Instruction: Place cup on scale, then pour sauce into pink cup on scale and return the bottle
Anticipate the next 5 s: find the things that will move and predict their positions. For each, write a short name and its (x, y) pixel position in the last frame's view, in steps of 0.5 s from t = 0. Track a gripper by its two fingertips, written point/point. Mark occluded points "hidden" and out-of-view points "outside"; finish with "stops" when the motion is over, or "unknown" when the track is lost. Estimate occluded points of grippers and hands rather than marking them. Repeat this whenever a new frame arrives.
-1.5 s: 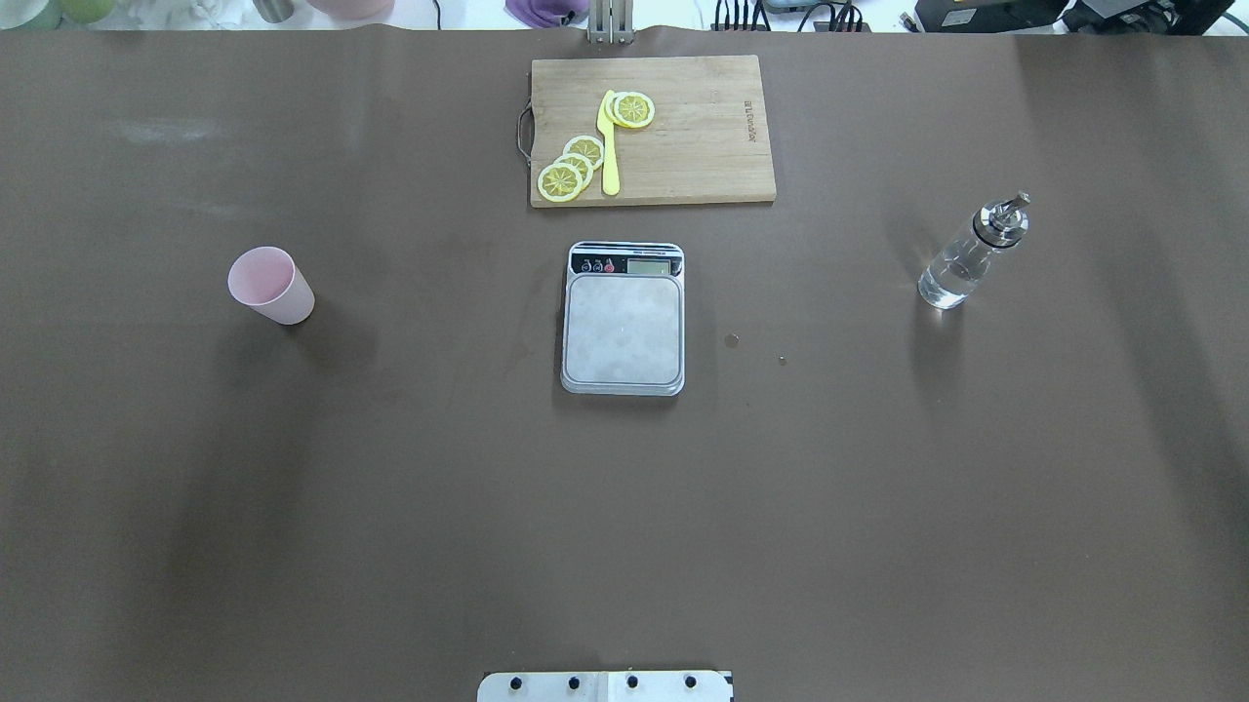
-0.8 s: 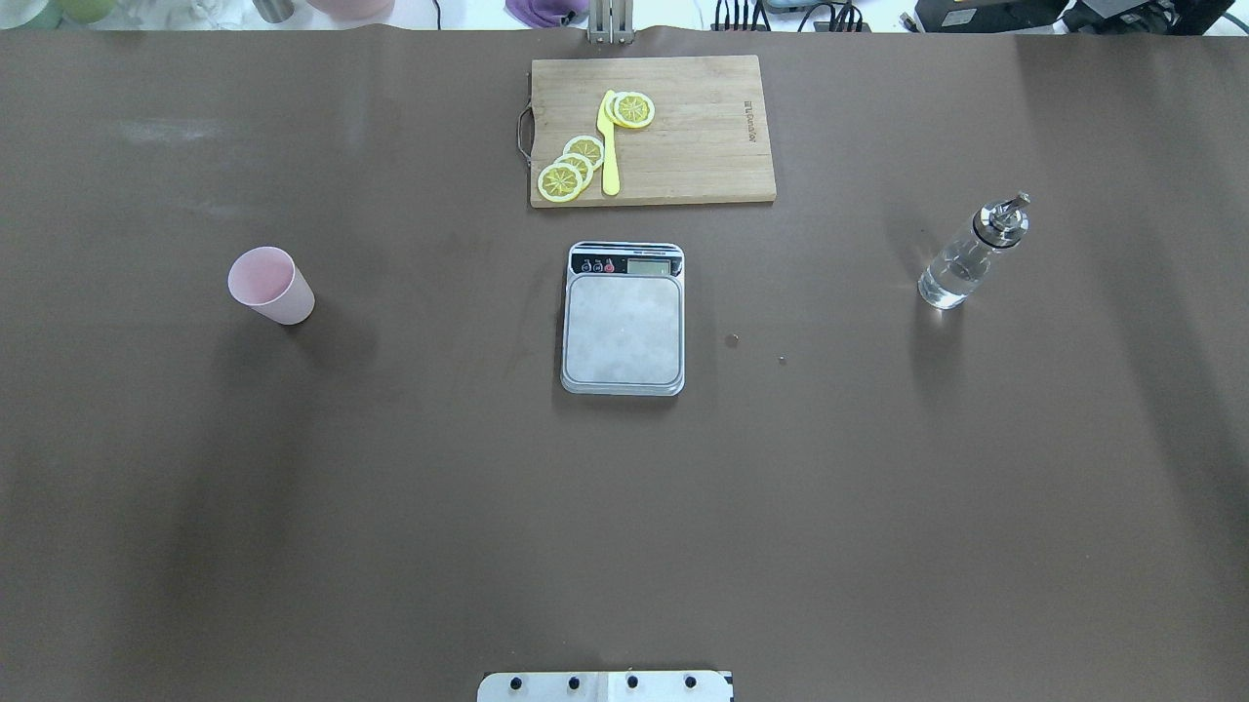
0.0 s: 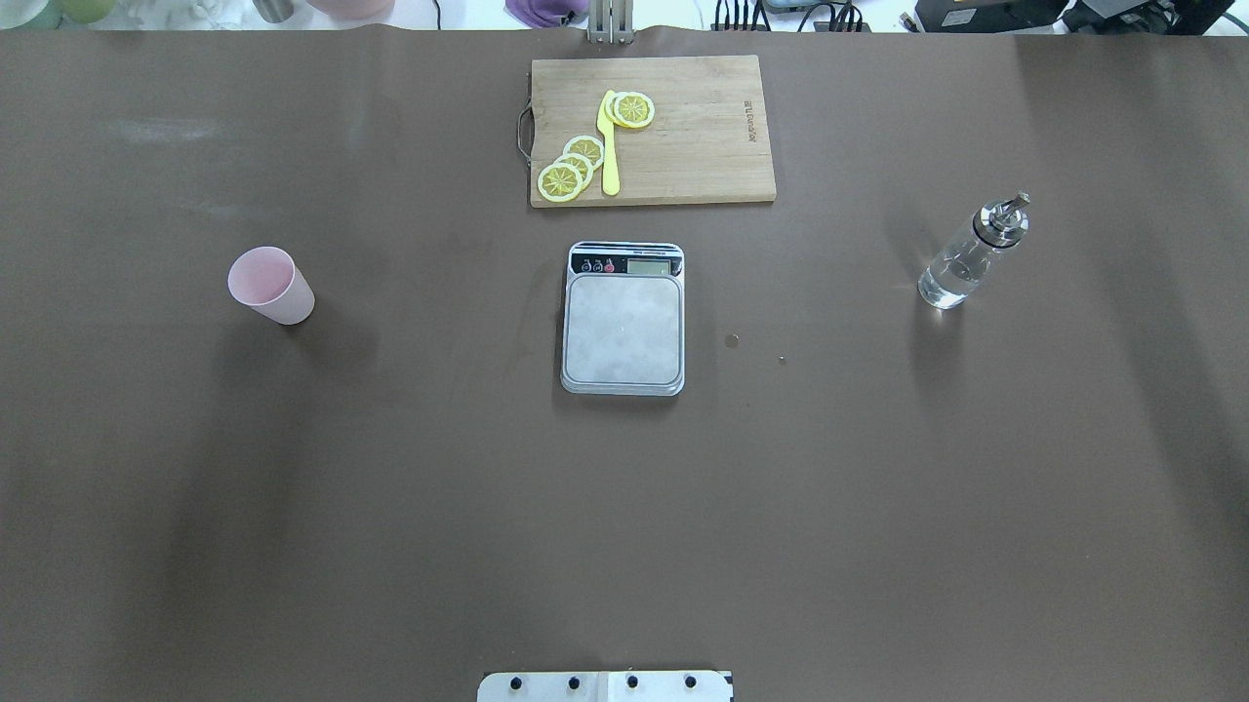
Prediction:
robot's left gripper: outside outside outside outside outside outside outside outside outside outside/(84, 202) (120, 265)/(201, 248)

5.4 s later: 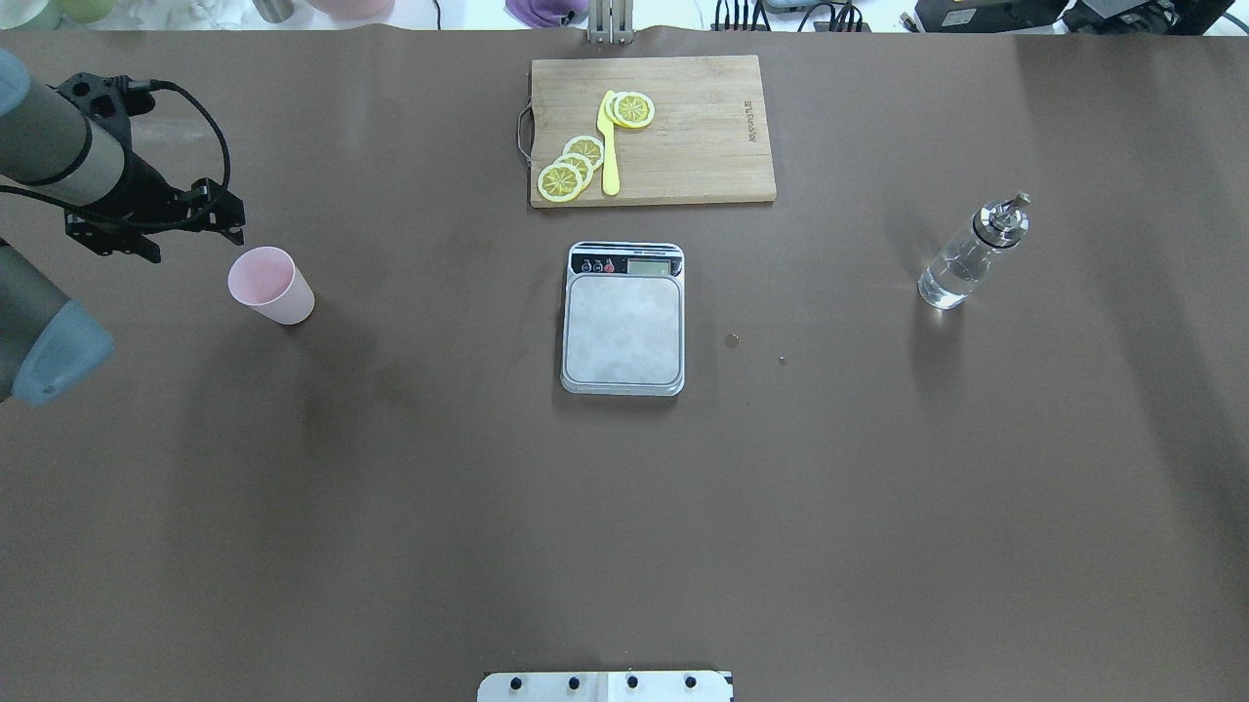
pink plastic cup: (271, 285) (271, 285) (271, 285) (271, 285) (273, 277) (295, 232) (446, 210) (566, 224) (621, 278) (624, 297) (624, 305)
robot's left gripper: (157, 255)/(235, 240) (182, 263)/(256, 250) (195, 283)/(268, 271) (220, 293)/(259, 287) (238, 287)/(241, 286) (251, 231)/(254, 230) (389, 201)/(393, 199) (552, 237)/(554, 236) (588, 290)/(591, 289) (592, 314)/(594, 312) (584, 318)/(607, 305)

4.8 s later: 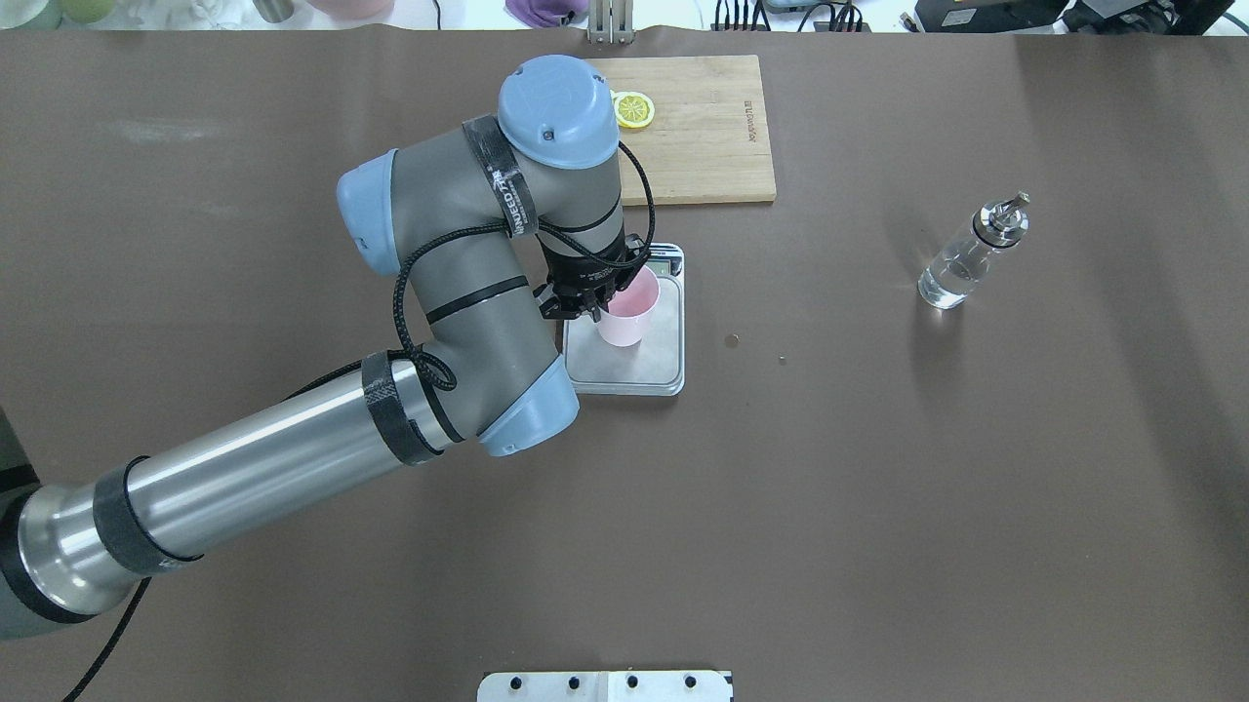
robot's left gripper: (593, 314)/(597, 312) (573, 320)/(620, 292) (546, 324)/(613, 283) (515, 312)/(585, 270) (448, 306)/(521, 266) (414, 306)/(488, 267) (373, 298)/(450, 262) (355, 297)/(433, 263) (348, 301)/(426, 267) stops
robot's right gripper: outside outside outside outside outside outside (1198, 292)/outside (1122, 317)/(1204, 308) (1078, 346)/(1160, 333) (1033, 363)/(1114, 352) (1007, 348)/(1075, 336)

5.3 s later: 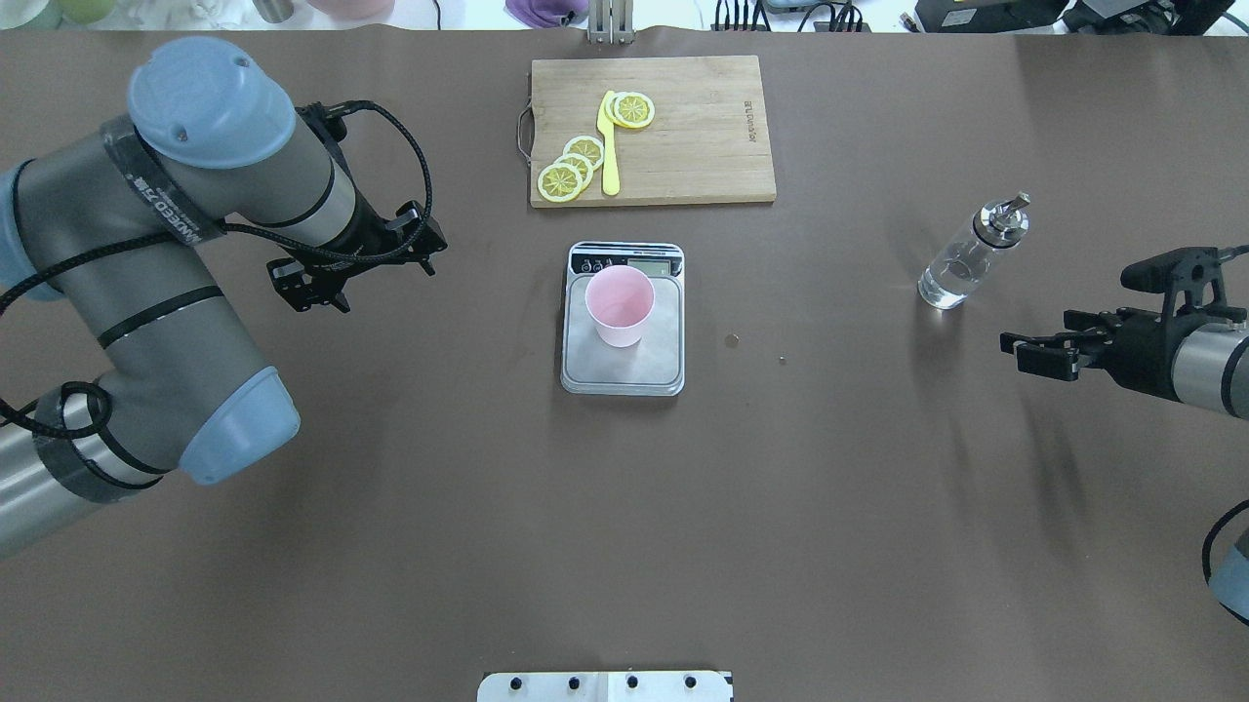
robot's left gripper: (347, 301)/(425, 269) (344, 299)/(422, 267) (335, 307)/(413, 276) (330, 302)/(408, 273) (326, 297)/(405, 269) (321, 293)/(400, 266) (320, 292)/(400, 265) (317, 289)/(397, 262) stops
robot's right gripper: (1001, 341)/(1060, 320) (988, 336)/(1049, 312) (981, 326)/(1045, 302) (963, 312)/(1028, 290) (951, 302)/(1016, 280) (944, 301)/(1007, 279) (942, 288)/(1005, 265) (928, 272)/(991, 250) (919, 266)/(981, 245) (923, 261)/(979, 242) (934, 263)/(977, 248)

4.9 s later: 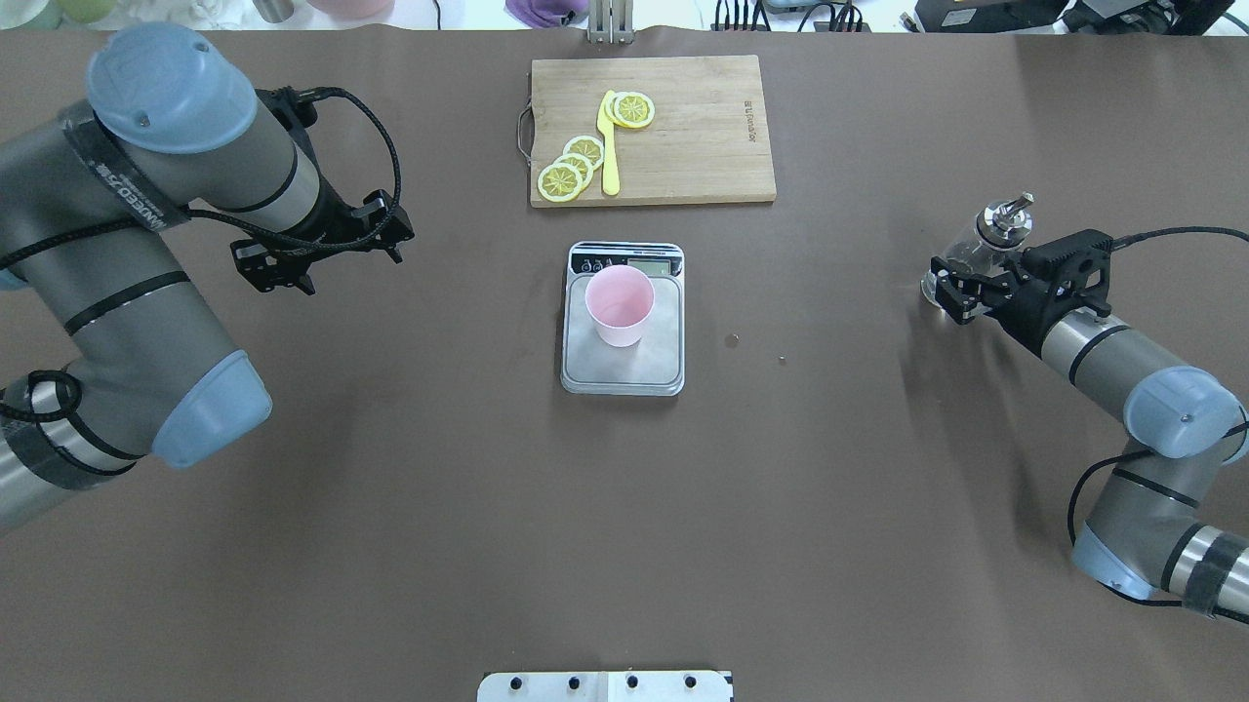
clear glass bottle with metal spout: (976, 255) (985, 240) (1008, 181) (982, 142) (956, 102) (902, 124) (856, 186) (832, 235) (824, 255) (819, 255) (801, 256)
robot's left gripper: (312, 284)/(392, 256) (312, 284)/(392, 256) (312, 282)/(391, 254) (305, 275)/(385, 247) (295, 267)/(375, 239) (262, 256)/(343, 229) (215, 238)/(299, 213) (195, 240)/(279, 217) (188, 244)/(272, 222) stops
robot's right gripper: (933, 262)/(978, 247) (940, 251)/(982, 235) (962, 192)/(1003, 177) (939, 131)/(986, 112) (923, 114)/(976, 88) (880, 155)/(935, 120) (851, 209)/(903, 173) (830, 250)/(877, 214) (824, 264)/(863, 228) (819, 258)/(852, 221) (805, 262)/(832, 225)

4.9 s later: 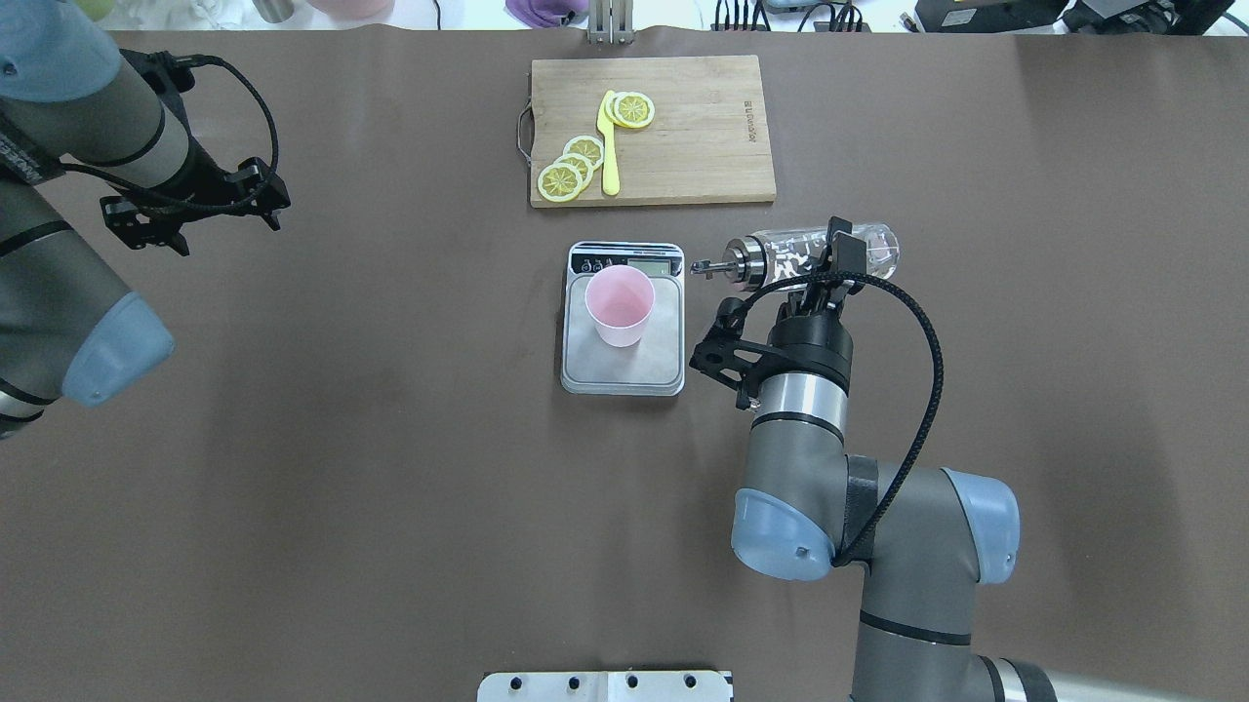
clear glass bottle with metal spout: (806, 255) (783, 259) (767, 261) (762, 255) (759, 247) (755, 239) (751, 239) (749, 246) (741, 244) (764, 217) (829, 193)
robot's left gripper: (186, 245)/(270, 223) (186, 247)/(270, 225) (189, 247)/(271, 225) (189, 247)/(272, 226) (189, 246)/(271, 225) (188, 247)/(270, 225) (185, 249)/(267, 227) (188, 253)/(271, 231) (185, 250)/(268, 227) (173, 234)/(256, 210) (175, 224)/(259, 199)
robot's right gripper: (809, 260)/(837, 223) (788, 264)/(810, 229) (777, 266)/(796, 232) (771, 261)/(787, 228) (773, 246)/(786, 215) (770, 232)/(780, 205) (766, 228)/(776, 202) (758, 244)/(782, 217) (735, 254)/(774, 227) (748, 236)/(799, 210) (812, 221)/(869, 203)

